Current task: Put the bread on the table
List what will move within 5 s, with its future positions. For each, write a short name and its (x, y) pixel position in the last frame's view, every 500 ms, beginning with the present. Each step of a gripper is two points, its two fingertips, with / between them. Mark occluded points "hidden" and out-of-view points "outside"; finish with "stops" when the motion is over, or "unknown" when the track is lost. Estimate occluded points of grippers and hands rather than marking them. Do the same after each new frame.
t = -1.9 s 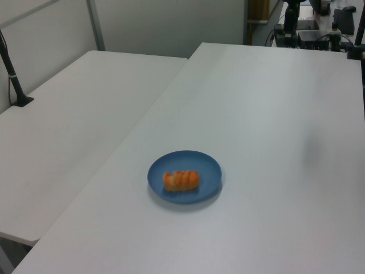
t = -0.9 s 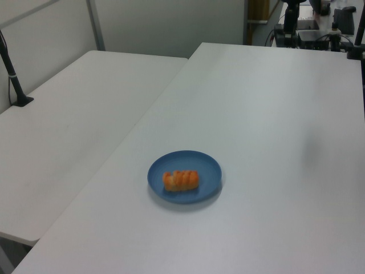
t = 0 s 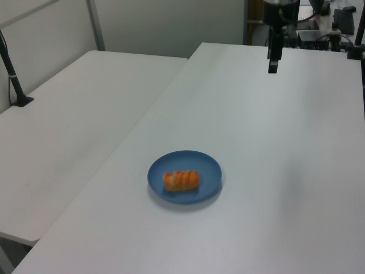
orange bread roll: (181, 180) (181, 180) (181, 180) (181, 180) (181, 180) (181, 180) (181, 180) (180, 178) (176, 171) (180, 147) (186, 123)
gripper: (270, 59)/(271, 73) (244, 81)/(244, 95) (212, 102)/(210, 116) (196, 133)/(195, 151) (188, 151)/(186, 169) (186, 164)/(185, 183) (187, 168)/(185, 187) (184, 175)/(183, 185) (182, 175)/(181, 181) (184, 147)/(183, 154) (192, 126)/(190, 132)

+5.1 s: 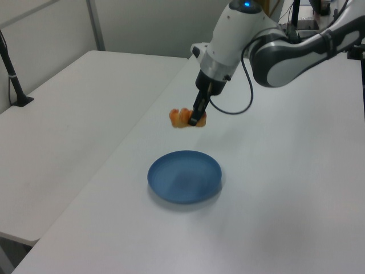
orange bread roll: (188, 118) (199, 88) (222, 65) (239, 54) (240, 60) (238, 71) (238, 74) (239, 77) stops
gripper: (193, 119)/(191, 125) (204, 87)/(201, 92) (228, 64)/(225, 68) (244, 55)/(242, 58) (246, 59)/(244, 63) (243, 72)/(240, 76) (243, 73)/(239, 79) (245, 72)/(239, 82) (245, 69)/(238, 81) (240, 54)/(232, 65) (235, 51)/(228, 60)

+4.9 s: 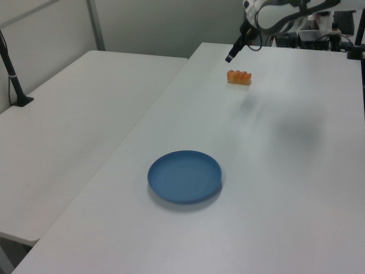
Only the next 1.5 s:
gripper: (235, 51)/(228, 61) (242, 52)/(235, 62) (263, 50)/(255, 62) (285, 39)/(278, 50)

